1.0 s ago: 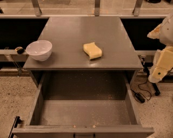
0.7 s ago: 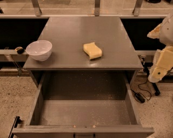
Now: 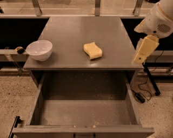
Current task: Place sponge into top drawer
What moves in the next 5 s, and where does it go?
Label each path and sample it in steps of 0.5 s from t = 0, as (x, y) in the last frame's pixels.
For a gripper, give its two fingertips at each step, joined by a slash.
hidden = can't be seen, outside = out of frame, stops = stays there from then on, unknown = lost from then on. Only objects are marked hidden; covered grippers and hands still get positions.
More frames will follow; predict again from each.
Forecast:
yellow sponge: (93, 51) (93, 51) (93, 51) (93, 51) (93, 51) (93, 51) (93, 51) (92, 48) (92, 47) (96, 47) (98, 51)
robot gripper: (134, 63)/(134, 30) (120, 58)/(124, 29) (111, 56)/(118, 30) (105, 57)/(113, 32) (99, 58)/(108, 34) (96, 60)/(104, 37) (94, 60)/(98, 46) (94, 57)/(96, 49) (95, 56)/(96, 48) (101, 56)/(101, 47) (105, 61)/(104, 50)

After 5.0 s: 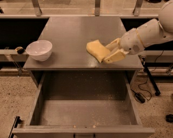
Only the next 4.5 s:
yellow sponge: (98, 51) (93, 60) (88, 70) (84, 82) (83, 94) (86, 99) (87, 103) (87, 103) (87, 105) (87, 105)
robot gripper: (105, 61)/(104, 50) (100, 70)/(99, 57) (96, 80)/(94, 65) (92, 92)/(89, 77) (90, 103)/(87, 89) (93, 107)/(91, 94) (93, 111)/(92, 99) (93, 113)/(92, 99) (94, 117)/(92, 99) (98, 123)/(93, 92)

